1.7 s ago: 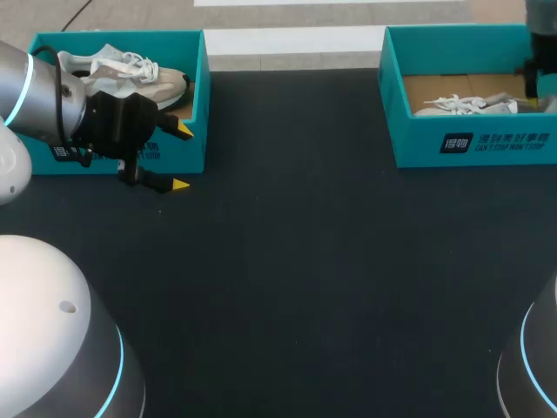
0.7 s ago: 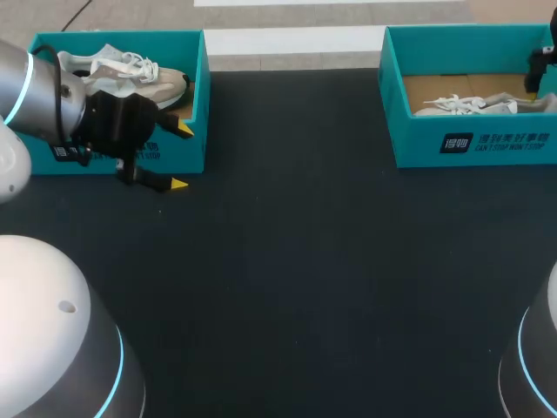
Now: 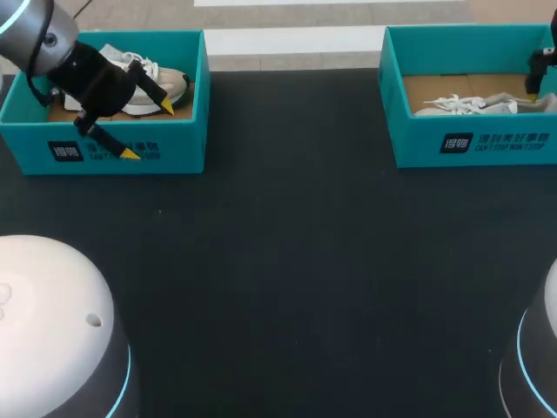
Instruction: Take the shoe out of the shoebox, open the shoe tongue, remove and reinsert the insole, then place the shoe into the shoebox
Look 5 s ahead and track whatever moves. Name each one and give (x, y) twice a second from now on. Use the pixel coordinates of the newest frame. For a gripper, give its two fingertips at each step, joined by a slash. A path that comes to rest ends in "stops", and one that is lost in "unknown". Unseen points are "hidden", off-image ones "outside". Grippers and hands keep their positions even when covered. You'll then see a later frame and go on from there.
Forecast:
robot's left gripper: (169, 119)/(139, 158) (157, 106)/(123, 140) (123, 80)/(83, 98) (83, 66)/(41, 68) (80, 55)/(39, 60) (77, 55)/(35, 58) (72, 46)/(31, 48) (74, 48)/(36, 46) (75, 59)/(49, 56) (68, 67)/(46, 65) (71, 69)/(51, 66)

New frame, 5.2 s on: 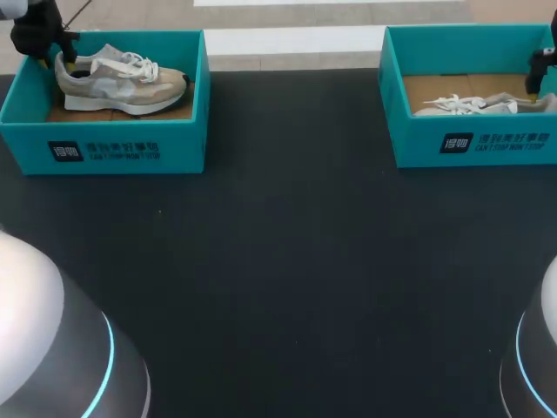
beige and white sneaker: (121, 84) (119, 82) (110, 73) (91, 47) (75, 22) (74, 22) (85, 35) (109, 67) (132, 99) (180, 158) (230, 204)
robot's left gripper: (71, 73)/(51, 70) (67, 79)/(54, 77) (59, 75)/(54, 74) (32, 45)/(26, 44) (12, 20)/(6, 19) (9, 15)/(4, 14) (16, 28)/(10, 26) (29, 55)/(23, 53) (54, 90)/(47, 88) (92, 140)/(85, 138) (140, 174)/(133, 171)

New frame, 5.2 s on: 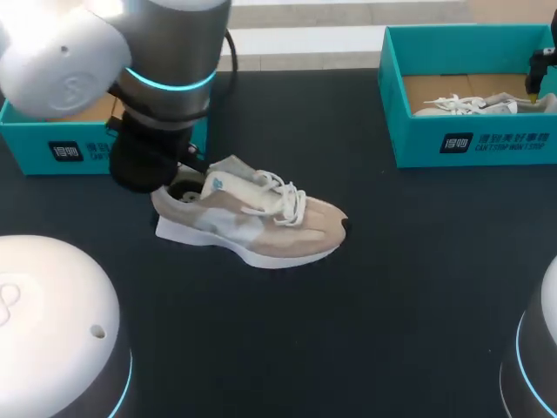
beige and white sneaker: (251, 217) (260, 217) (268, 229) (275, 252) (278, 272) stops
robot's left gripper: (156, 186)/(149, 183) (171, 186)/(164, 183) (175, 203)/(168, 200) (193, 231)/(186, 228) (198, 248)/(192, 246) (198, 262)/(192, 260) (221, 261)/(184, 251) (221, 236)/(170, 236) (179, 227)/(128, 241) (169, 218)/(125, 244) (142, 222)/(107, 261)

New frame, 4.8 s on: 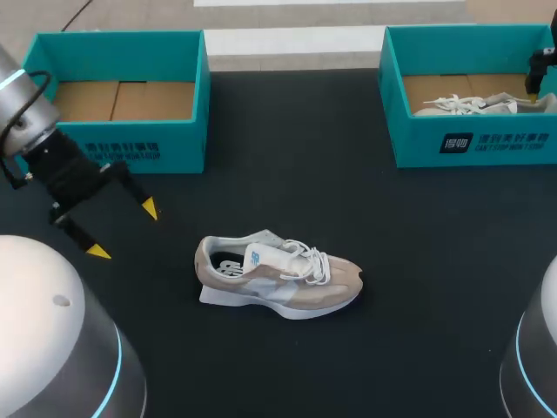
robot's left gripper: (153, 223)/(114, 257) (125, 222)/(98, 264) (108, 230)/(98, 273) (109, 242)/(106, 285) (112, 244)/(110, 287) (119, 246)/(114, 290) (145, 235)/(133, 277) (165, 241)/(154, 282) (174, 242)/(163, 282) (187, 252)/(179, 291) (202, 255)/(196, 293)

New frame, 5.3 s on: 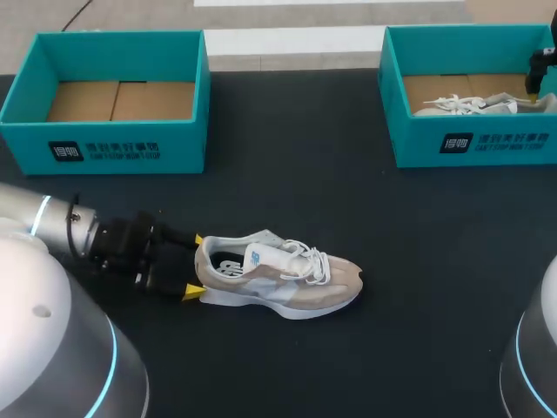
robot's left gripper: (210, 255)/(204, 293) (223, 257)/(217, 294) (229, 261)/(224, 296) stops
robot's right gripper: (533, 104)/outside (533, 104)/outside (533, 104)/outside (533, 104)/outside (533, 104)/outside (533, 104)/outside (519, 110)/outside (465, 119)/(515, 119) (464, 122)/(514, 121) (380, 150)/(430, 148) (300, 197)/(353, 197)

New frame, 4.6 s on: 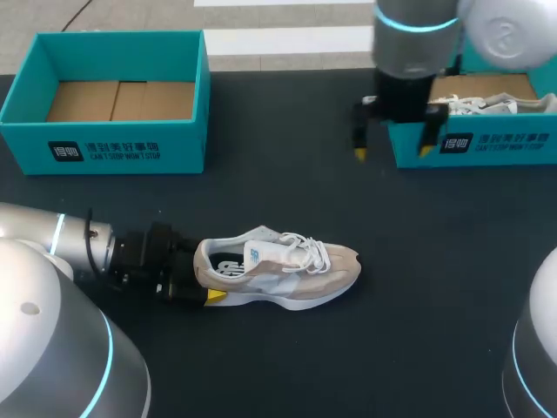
robot's right gripper: (364, 159)/(415, 158) (288, 206)/(342, 206) (272, 207)/(325, 205) (276, 214)/(329, 212) (251, 233)/(302, 230) (235, 250)/(284, 241) (229, 264)/(275, 253) (253, 270)/(277, 262) (275, 256)/(277, 256) (315, 239)/(316, 238) (346, 246)/(347, 246)

